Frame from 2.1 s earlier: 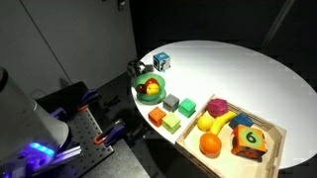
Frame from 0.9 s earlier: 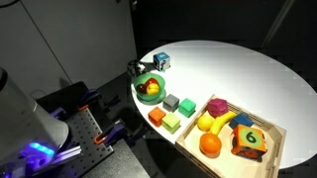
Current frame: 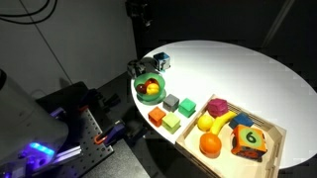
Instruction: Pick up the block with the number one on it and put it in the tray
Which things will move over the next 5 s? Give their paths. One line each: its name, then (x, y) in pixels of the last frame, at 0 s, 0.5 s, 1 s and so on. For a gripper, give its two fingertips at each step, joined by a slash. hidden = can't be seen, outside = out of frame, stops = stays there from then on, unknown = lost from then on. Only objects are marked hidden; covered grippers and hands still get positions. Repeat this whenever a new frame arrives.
gripper: (147, 32)/(136, 28) (148, 38)/(137, 34) (147, 38)/(137, 34) (146, 42)/(135, 38) (144, 48)/(133, 44) (143, 51)/(132, 47) (140, 57)/(129, 53) (140, 62)/(129, 58) (139, 65)/(128, 61) (139, 67)/(128, 63) (139, 68)/(128, 65)

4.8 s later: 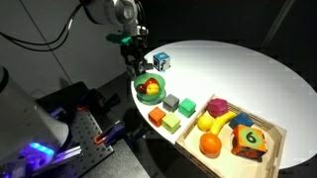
black and white checkered soft block: (136, 69) (137, 69) (138, 69) (141, 68) (143, 65) (144, 58) (148, 54) (155, 50) (162, 50) (170, 54) (185, 61)
gripper: (139, 68)/(128, 64) (140, 68)/(129, 65) (142, 70)/(131, 66) (142, 71)/(134, 68) (142, 67)/(139, 66) (144, 60)/(143, 60) (149, 53)/(148, 53) (156, 50)/(155, 49) (161, 53)/(161, 53) (167, 58)/(167, 57) (179, 63)/(179, 63)

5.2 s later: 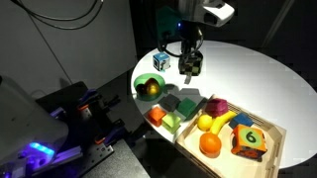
black and white checkered soft block: (191, 63) (206, 74) (223, 84) (229, 93) (224, 124) stops
gripper: (185, 68)/(184, 67) (197, 79)/(197, 79) (213, 89)/(213, 88) (220, 90)/(221, 88) (213, 91)/(216, 76) (200, 73)/(201, 55) (184, 63)/(181, 48) (169, 55)/(163, 44) (155, 48)/(147, 40) (148, 37)/(137, 31) (143, 27)/(130, 22)

